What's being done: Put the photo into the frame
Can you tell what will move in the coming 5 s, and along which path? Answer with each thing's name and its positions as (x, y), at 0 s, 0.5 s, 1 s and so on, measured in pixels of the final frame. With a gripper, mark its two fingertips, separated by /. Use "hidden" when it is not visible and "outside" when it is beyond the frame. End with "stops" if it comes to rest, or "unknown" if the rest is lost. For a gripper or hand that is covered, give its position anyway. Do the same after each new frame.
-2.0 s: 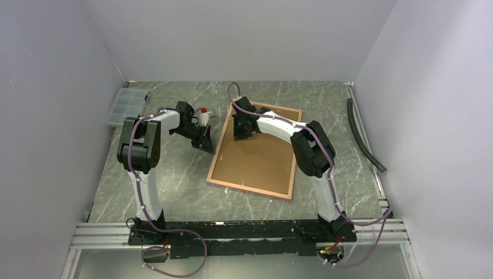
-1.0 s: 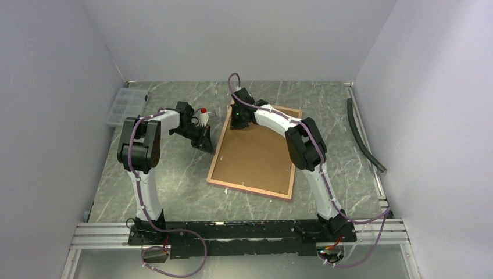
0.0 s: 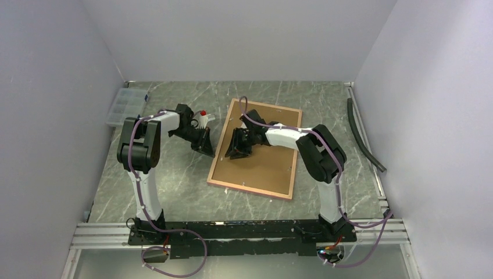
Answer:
robot's left gripper: (215, 156)/(215, 156) (215, 156)/(215, 156) (215, 156)/(215, 156) (216, 157)/(216, 157) (216, 158)/(216, 158) (217, 158)/(217, 158) (217, 158)/(217, 158) (219, 132)/(222, 132) (224, 136)/(226, 136) stops
robot's right gripper: (225, 156)/(230, 158) (220, 161)/(222, 162) (220, 160)/(221, 160) (221, 159)/(222, 160) (223, 158)/(223, 158) (221, 158)/(222, 159) (221, 156)/(224, 158) (236, 119)/(241, 122) (232, 118)/(235, 121) stops

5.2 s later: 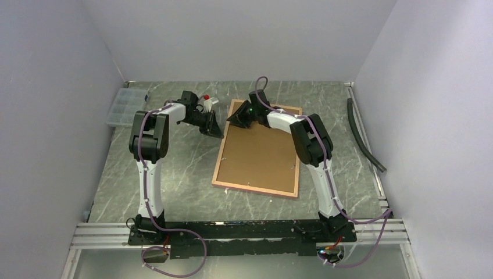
pink picture frame: (261, 146) (261, 146) (261, 146) (259, 147) (250, 151) (245, 155) (245, 155) (245, 155) (249, 158) stops
robot's left gripper: (223, 137)/(224, 137) (223, 137)/(224, 137) (214, 146)/(216, 146) (218, 160)/(218, 160) (224, 179)/(225, 180) (200, 121)/(203, 124) (202, 120)/(206, 121) (201, 130)/(205, 131) (199, 150)/(201, 152) (200, 151)/(204, 153) (203, 151)/(207, 153)
robot's right gripper: (228, 121)/(230, 124) (227, 119)/(230, 122) (276, 103)/(288, 117) (288, 107)/(300, 121) (245, 103)/(258, 112) (282, 108)/(298, 120) (281, 161)/(296, 176) (276, 167)/(291, 182) (287, 157)/(303, 170) (288, 132)/(306, 145) (239, 126)/(255, 135)

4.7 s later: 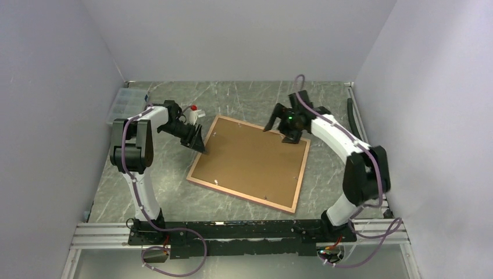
robot's left gripper: (203, 151)/(207, 153) (203, 152)/(208, 153) (191, 142)/(202, 147) (200, 146)/(207, 150) (201, 147)/(206, 151) (202, 148)/(206, 151) (203, 148)/(206, 151) (203, 148)/(206, 151) (203, 148)/(206, 150) (195, 148)/(203, 153) (168, 122)/(182, 130)
robot's right gripper: (265, 130)/(283, 140) (222, 125)/(237, 132) (215, 124)/(229, 132) (213, 126)/(226, 134) (207, 125)/(219, 132) (205, 128)/(216, 136) (204, 128)/(215, 136) (203, 128)/(214, 136) (202, 127)/(213, 135) (215, 130)/(229, 134) (229, 186)/(239, 178)

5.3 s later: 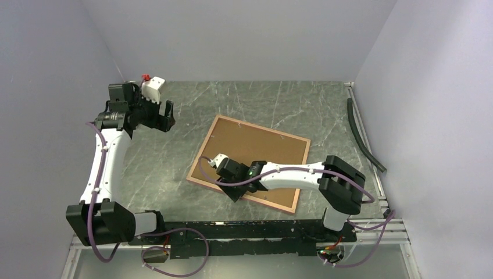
pink picture frame: (252, 160) (252, 160) (252, 160) (248, 157) (249, 152) (248, 147) (244, 145) (245, 143) (245, 143) (242, 139) (237, 134)
robot's left gripper: (155, 114)/(174, 121) (171, 133)/(185, 148) (189, 169)/(189, 191) (203, 164)/(200, 182) (209, 155)/(208, 159) (208, 149)/(207, 153) (204, 148)/(203, 153) (205, 148)/(204, 152) (205, 149)/(204, 153) (203, 129)/(204, 150) (175, 108)/(187, 132)
robot's right gripper: (231, 195)/(239, 186) (235, 194)/(239, 189) (234, 192)/(237, 189) (226, 184)/(228, 181) (222, 178)/(227, 172) (232, 186)/(243, 165) (235, 174)/(241, 156) (243, 173)/(250, 155) (250, 171)/(258, 153) (242, 162)/(246, 149) (217, 134)/(227, 123)

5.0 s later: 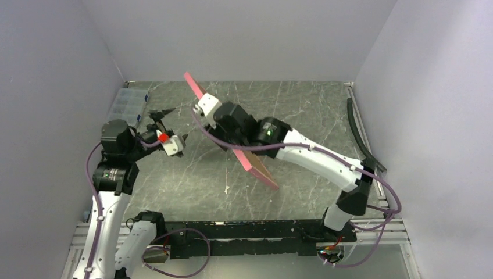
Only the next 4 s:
pink picture frame: (236, 135) (254, 119) (247, 129) (244, 142) stops
robot's left gripper: (176, 109)/(188, 133) (177, 112)/(190, 133) (181, 120)/(192, 138) (182, 125)/(192, 142) (183, 129)/(192, 145) (178, 129)/(190, 139) (167, 138)/(181, 141) (163, 142)/(180, 145) (162, 138)/(180, 140)
robot's right gripper: (219, 137)/(228, 125) (254, 106)/(264, 105) (269, 132)/(275, 135) (270, 151)/(274, 154) (270, 149)/(284, 156) (296, 133)/(315, 140) (325, 143)/(345, 152) (321, 138)/(341, 145) (320, 134)/(341, 140)

